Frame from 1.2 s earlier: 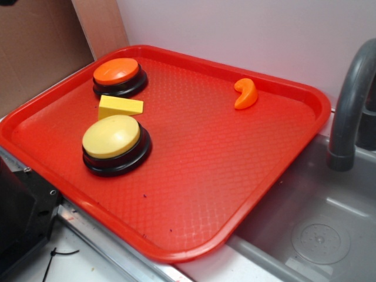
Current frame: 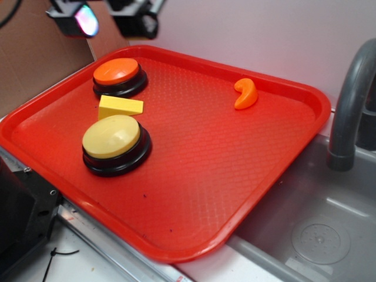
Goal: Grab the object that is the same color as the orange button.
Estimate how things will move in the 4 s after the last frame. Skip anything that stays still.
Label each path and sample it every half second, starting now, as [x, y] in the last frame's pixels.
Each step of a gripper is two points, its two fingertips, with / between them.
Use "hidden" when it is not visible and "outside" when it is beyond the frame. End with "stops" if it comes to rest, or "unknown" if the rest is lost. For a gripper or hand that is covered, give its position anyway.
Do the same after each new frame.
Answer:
orange curved toy slice: [246, 93] [246, 93] [246, 93] [246, 93] [246, 93] [244, 95] [240, 99] [220, 94] [184, 73]
robot's right gripper: [96, 38]/[142, 37] [166, 66]/[213, 64] [209, 87]/[254, 89] [227, 97]/[271, 99] [232, 97]/[273, 98] [240, 98]/[266, 98] [239, 102]/[262, 104] [226, 103]/[248, 108] [189, 69]/[211, 71]

